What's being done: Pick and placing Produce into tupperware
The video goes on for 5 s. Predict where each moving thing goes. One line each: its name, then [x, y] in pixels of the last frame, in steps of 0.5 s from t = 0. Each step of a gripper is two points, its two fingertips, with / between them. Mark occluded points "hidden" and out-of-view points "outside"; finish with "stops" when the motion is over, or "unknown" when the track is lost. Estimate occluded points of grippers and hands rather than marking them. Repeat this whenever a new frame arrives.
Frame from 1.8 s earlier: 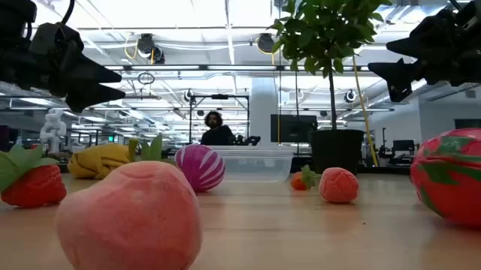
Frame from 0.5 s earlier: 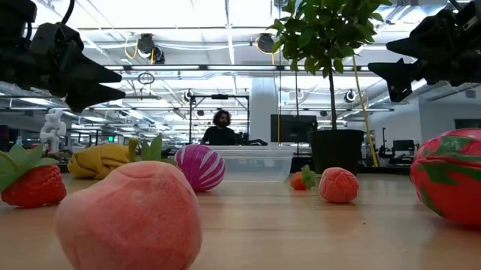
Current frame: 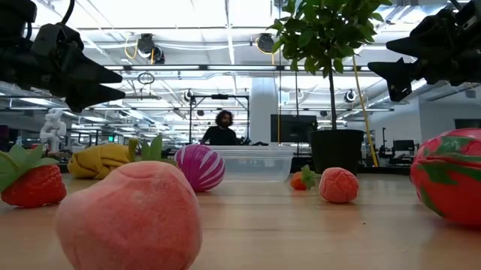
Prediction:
robot's left gripper: [125, 95]/[122, 80] [125, 92]/[122, 75] [125, 64]/[116, 41] [126, 24]/outside outside [121, 1]/outside [121, 2]/outside [128, 21]/[132, 3] [127, 25]/[131, 11] stops
robot's right gripper: [387, 63]/[372, 81] [389, 38]/[372, 60] [418, 2]/[390, 29] outside outside outside outside outside outside [464, 92]/[464, 113] [431, 99]/[432, 117]

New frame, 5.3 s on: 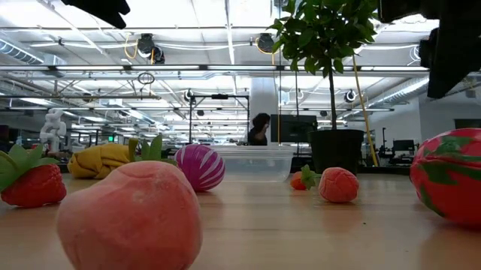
robot's left gripper: [126, 26]/[130, 12] [125, 27]/[129, 13] [125, 27]/[129, 13] [125, 27]/[129, 13] [125, 27]/[128, 14] [125, 28]/[128, 14] [118, 45]/[121, 36] stops
robot's right gripper: [436, 80]/[433, 107] [439, 75]/[430, 109] [467, 83]/[457, 121] [469, 119]/[468, 145] [448, 154]/[454, 172] [452, 183]/[462, 194] [445, 185]/[455, 203] [442, 182]/[453, 202] [442, 183]/[453, 202] stops

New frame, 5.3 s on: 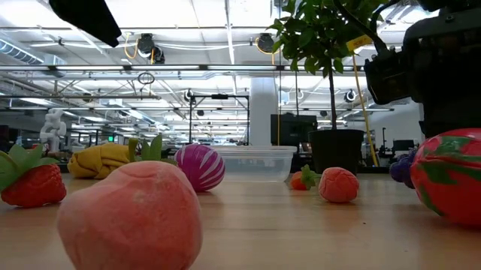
purple toy grapes: [431, 171] [396, 127] [338, 31] [303, 2] [265, 5] [251, 38] [245, 79] [249, 91] [263, 112] [262, 117] [265, 137]
robot's left gripper: [118, 45]/[121, 36] [118, 45]/[121, 36] [117, 46]/[118, 39] [104, 55]/[104, 55] [88, 56]/[94, 61] stops
robot's right gripper: [432, 178]/[442, 195] [394, 129]/[395, 163] [321, 15]/[310, 61] outside/[288, 12] [254, 10]/[257, 29] [249, 46]/[259, 55] [237, 98]/[250, 99] [247, 106]/[261, 103] [257, 125]/[273, 121] [257, 131]/[274, 128] [257, 148]/[274, 147]

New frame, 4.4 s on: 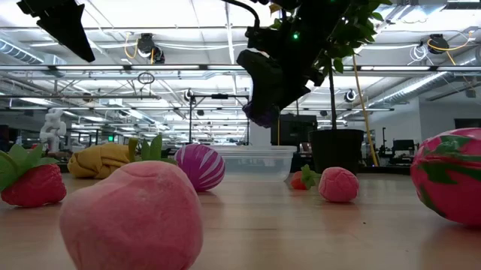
purple toy grapes: [262, 113] [264, 133] [264, 141] [263, 140] [264, 145] [266, 151] [257, 151] [256, 151] [253, 150] [251, 149] [251, 147]
robot's right gripper: [255, 126]/[272, 123] [259, 146]/[277, 144] [257, 151]/[274, 150] [256, 150]/[273, 149] [256, 151]/[273, 149] [260, 161]/[276, 161] [251, 160]/[266, 160] [250, 159]/[264, 159] [247, 159]/[261, 161] [247, 159]/[259, 160] [242, 150]/[254, 152]

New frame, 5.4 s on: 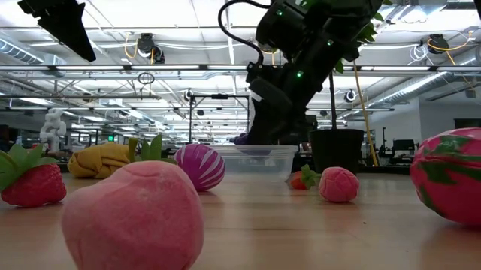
purple toy grapes: [250, 145] [247, 164] stops
purple striped toy onion: [199, 168] [199, 168] [199, 168] [199, 168] [199, 168] [199, 168] [199, 168] [208, 168] [221, 169] stops
robot's left gripper: [88, 58]/[94, 61] [88, 58]/[94, 61] [89, 58]/[94, 61] [87, 59]/[93, 61] [125, 50]/[124, 39] [147, 90]/[131, 89] [187, 106]/[181, 109] [199, 148]/[193, 156] [199, 164]/[195, 176] [200, 158]/[199, 165] [202, 137]/[210, 130]
robot's right gripper: [250, 156]/[261, 157] [249, 156]/[263, 157] [238, 143]/[251, 144] [241, 47]/[244, 69] outside/[276, 32] outside/[286, 26] outside/[276, 11] outside/[274, 13] outside/[266, 20] stops

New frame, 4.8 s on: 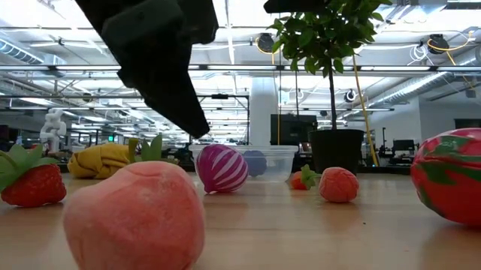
robot's left gripper: [202, 136]/[206, 133] [210, 133]/[221, 124] [216, 131]/[228, 119] [216, 129]/[224, 116] [215, 130]/[238, 108] [214, 132]/[244, 105] [206, 141]/[238, 121] [207, 139]/[239, 118] [201, 110]/[228, 95] [201, 140]/[229, 140] [204, 157]/[233, 160]
robot's right gripper: outside/[266, 20] outside/[266, 20] outside/[266, 20] outside/[266, 20] outside/[266, 20] outside/[266, 20] outside/[266, 20] outside outside outside outside

